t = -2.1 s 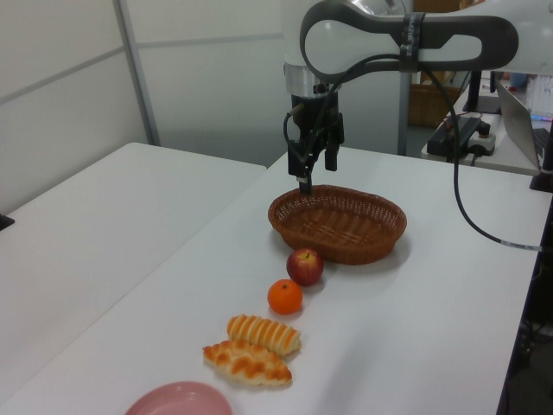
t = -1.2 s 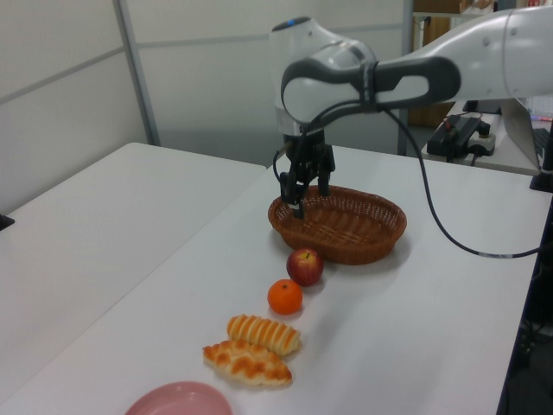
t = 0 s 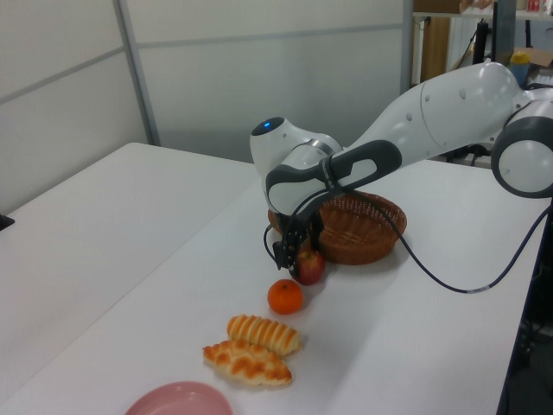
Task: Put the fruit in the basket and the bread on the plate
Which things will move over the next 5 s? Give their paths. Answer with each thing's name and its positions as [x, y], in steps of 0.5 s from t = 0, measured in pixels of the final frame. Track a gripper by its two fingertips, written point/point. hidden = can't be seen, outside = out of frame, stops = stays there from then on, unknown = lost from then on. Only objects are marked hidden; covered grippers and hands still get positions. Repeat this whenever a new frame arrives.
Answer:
red apple: [307, 266] [298, 253] [301, 212] [312, 191] [302, 212] [313, 220] [313, 220] [313, 220] hidden hidden [313, 220]
striped bread roll: [264, 335] [264, 335] [264, 335] [264, 335] [264, 335] [264, 335] [264, 335] [264, 335] [264, 335] [264, 325] [264, 314]
gripper: [317, 250]/[296, 273] [314, 250]/[295, 272] [303, 192]/[279, 212] [325, 179]/[300, 194] [314, 201]/[290, 215] [314, 196]/[288, 210] [288, 219]/[261, 238] [279, 285]/[254, 312] [279, 318]/[257, 349] [277, 327]/[264, 343] [272, 312]/[268, 317]

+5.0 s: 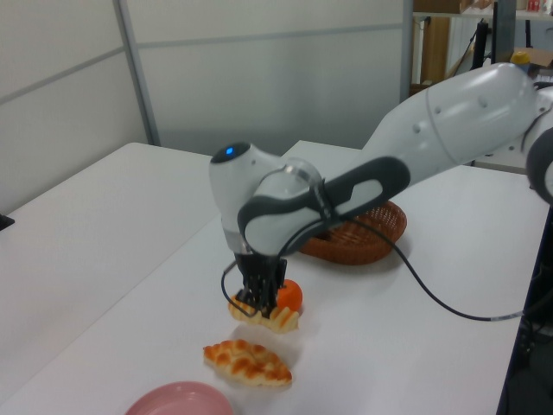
orange: [285, 297] [285, 297] [285, 297] hidden [285, 297] [285, 297] [285, 296] [273, 285] [290, 249] [329, 226] [357, 224]
striped bread roll: [264, 314] [219, 332] [183, 399] [172, 402] stops
gripper: [272, 312]/[268, 317] [230, 331]/[226, 336] [194, 400]/[191, 405] [193, 358]/[172, 385] [257, 280]/[227, 312] [305, 257]/[283, 286] [299, 284]/[279, 312] [292, 283]/[273, 305] [288, 251]/[267, 272] [362, 201]/[344, 216] [371, 217]/[352, 230]

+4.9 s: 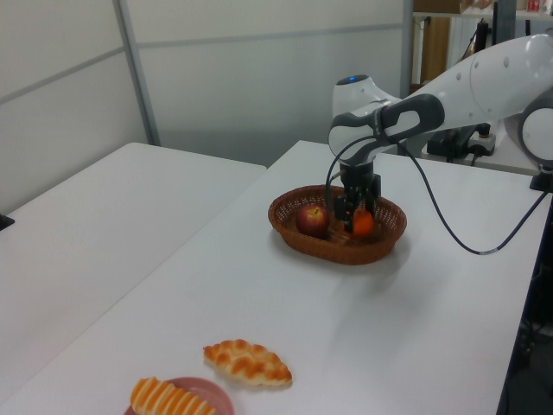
orange: [359, 223] [340, 231] [351, 234] [351, 234] [351, 234] hidden hidden [351, 234] hidden [351, 234] [351, 234]
braided bread: [247, 362] [247, 362] [247, 362] [247, 362] [247, 363] [247, 364] [248, 357] [237, 342] [188, 385] hidden hidden
gripper: [370, 217]/[351, 230] [362, 205]/[339, 220] [320, 229]/[297, 248] [273, 305]/[248, 333] [266, 331]/[243, 365] [262, 342]/[246, 366] [258, 352]/[253, 359] [248, 318]/[245, 323] [199, 372]/[195, 379] outside [174, 388]/outside

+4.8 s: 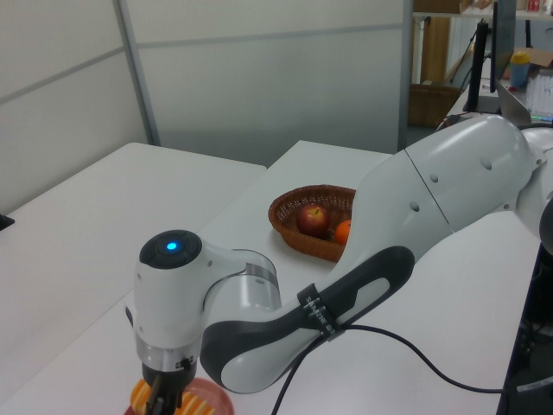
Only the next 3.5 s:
gripper: [173, 407]/outside [219, 329]/[185, 366] [301, 226]/[275, 253] [342, 195]/[316, 220] [335, 195]/[309, 218] [335, 192]/[308, 215] [337, 184]/[309, 206] [337, 183]/[309, 205]

